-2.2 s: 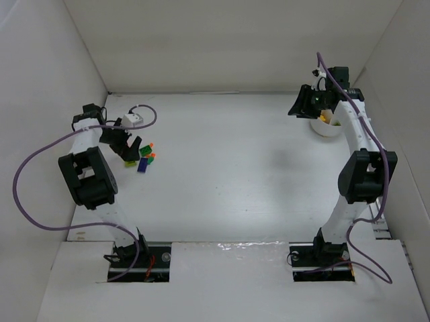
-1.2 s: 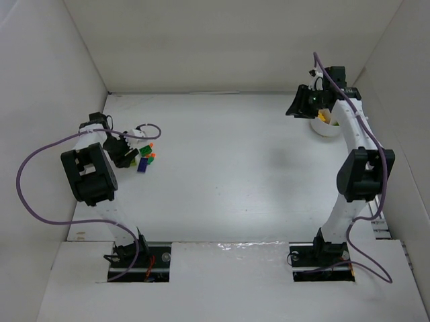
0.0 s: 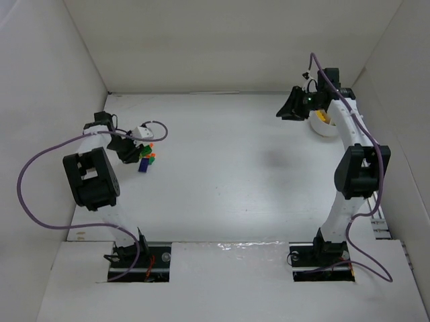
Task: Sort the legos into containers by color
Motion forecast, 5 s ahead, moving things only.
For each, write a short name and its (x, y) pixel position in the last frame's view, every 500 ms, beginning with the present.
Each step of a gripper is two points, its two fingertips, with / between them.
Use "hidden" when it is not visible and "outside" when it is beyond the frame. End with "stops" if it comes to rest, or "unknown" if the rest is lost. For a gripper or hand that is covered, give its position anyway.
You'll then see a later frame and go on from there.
lime green lego brick: hidden hidden (189, 126) hidden hidden hidden (252, 117) (317, 108) (334, 112) (338, 116) (340, 117)
robot's left gripper: (136, 155)/(138, 160) (179, 132)/(181, 139) (192, 127)/(195, 133) (195, 125)/(198, 130) (196, 125)/(199, 131) (196, 120)/(204, 138) (187, 118)/(200, 135) (167, 111)/(187, 119) (148, 109)/(172, 111) stops
robot's right gripper: (277, 115)/(281, 118) (225, 119)/(229, 122) (205, 118)/(211, 121) (194, 121)/(204, 125) (193, 124)/(201, 127) (196, 126)/(199, 127) (245, 110)/(249, 112) (330, 105)/(334, 109) (338, 107)/(341, 110) (341, 111)/(345, 114) (344, 112)/(347, 116)

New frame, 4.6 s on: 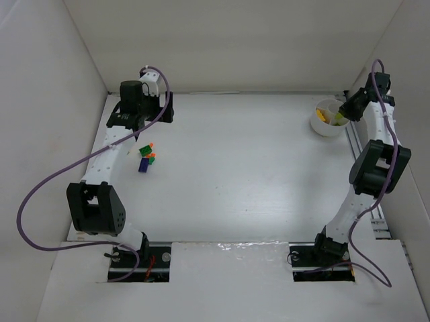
robot's left gripper: (149, 108)/(173, 112) (150, 108)/(174, 112) (150, 108)/(174, 112) (132, 125)/(149, 126) (120, 149)/(131, 149) (121, 160)/(133, 160) (121, 156)/(132, 156) (122, 151)/(131, 151) (125, 152)/(132, 152) (129, 152)/(132, 152) (151, 145)/(153, 146)
robot's right gripper: (342, 112)/(346, 115) (344, 112)/(347, 115) (342, 110)/(349, 118) (327, 104)/(332, 109) (292, 100)/(298, 103) (295, 100)/(302, 103) (297, 103)/(303, 107) (297, 102)/(303, 105) (297, 101)/(303, 105) (297, 102)/(303, 105) (269, 120)/(273, 123)

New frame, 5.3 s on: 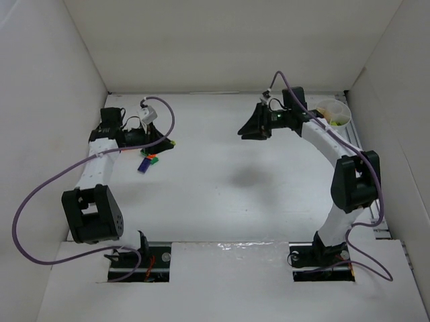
tiny lime green lego: (173, 143) (183, 142) (183, 137) (185, 135) hidden hidden hidden hidden hidden hidden (186, 138)
robot's left gripper: (172, 143)/(173, 145) (181, 140)/(182, 143) (181, 135)/(183, 138) (184, 134)/(185, 137) (184, 134)/(185, 137) (184, 134)/(185, 137) (184, 134)/(185, 137) (183, 133)/(184, 136) (183, 133)/(184, 136) (183, 128)/(187, 137) (179, 124)/(189, 144)
robot's right gripper: (239, 133)/(242, 137) (214, 134)/(216, 138) (191, 131)/(196, 134) (187, 132)/(193, 135) (183, 134)/(189, 137) (181, 134)/(185, 135) (181, 133)/(184, 134) (180, 133)/(184, 134) (180, 133)/(183, 134) (181, 136)/(182, 136) (208, 124)/(209, 124)

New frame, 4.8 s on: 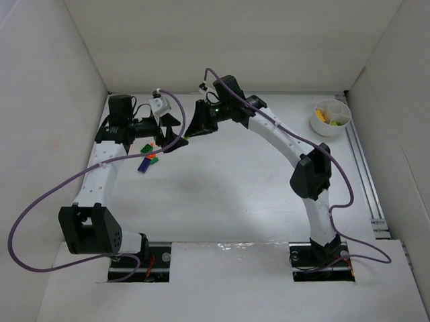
tiny lime green lego: (186, 138) hidden hidden hidden hidden hidden (340, 119) (335, 121) hidden hidden hidden
robot's left gripper: (181, 123)/(189, 141) (169, 122)/(184, 135) (164, 120)/(181, 128) (167, 121)/(184, 128) stops
robot's right gripper: (187, 134)/(188, 135) (287, 94)/(289, 95) (335, 97)/(337, 98) (343, 105)/(345, 106) (345, 110)/(346, 111) (345, 114)/(346, 115) (343, 117)/(344, 118) (342, 116)/(346, 118) (346, 113)/(348, 114) (355, 98)/(355, 98) (351, 102)/(351, 102)

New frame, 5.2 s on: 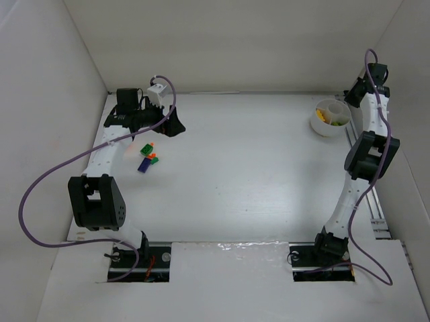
lime green lego brick: (337, 123) (337, 123) (337, 123) (336, 124) (334, 124) (326, 121) (322, 115) (320, 112) stops
robot's right gripper: (350, 103)/(350, 103) (349, 105)/(349, 105) (348, 109)/(348, 109) (347, 112)/(347, 112) (345, 117)/(345, 117) (342, 119)/(342, 119) (341, 114)/(341, 114) (346, 114)/(346, 114) (347, 117)/(347, 117) (346, 119)/(346, 119) (341, 124)/(341, 124)

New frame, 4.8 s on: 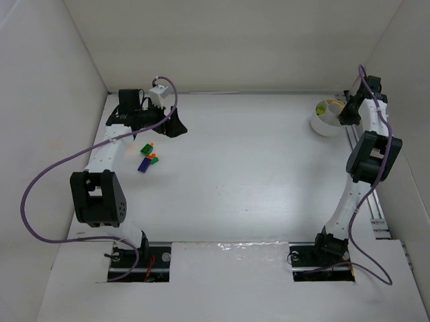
robot's left gripper: (172, 122)/(187, 130) (172, 123)/(187, 130) (172, 123)/(187, 130) (172, 123)/(187, 130) (172, 123)/(187, 130) (172, 123)/(187, 130) (166, 125)/(184, 132) (123, 146)/(144, 150) (136, 151)/(149, 155) (138, 146)/(150, 150) (141, 147)/(148, 150)
robot's right gripper: (343, 124)/(343, 124) (338, 125)/(338, 125) (337, 125)/(337, 125) (335, 120)/(335, 120) (336, 118)/(336, 118) (339, 115)/(339, 115) (336, 104)/(337, 104) (291, 112)/(300, 113) (281, 115)/(290, 117) (278, 117)/(288, 119) (278, 118)/(286, 121)

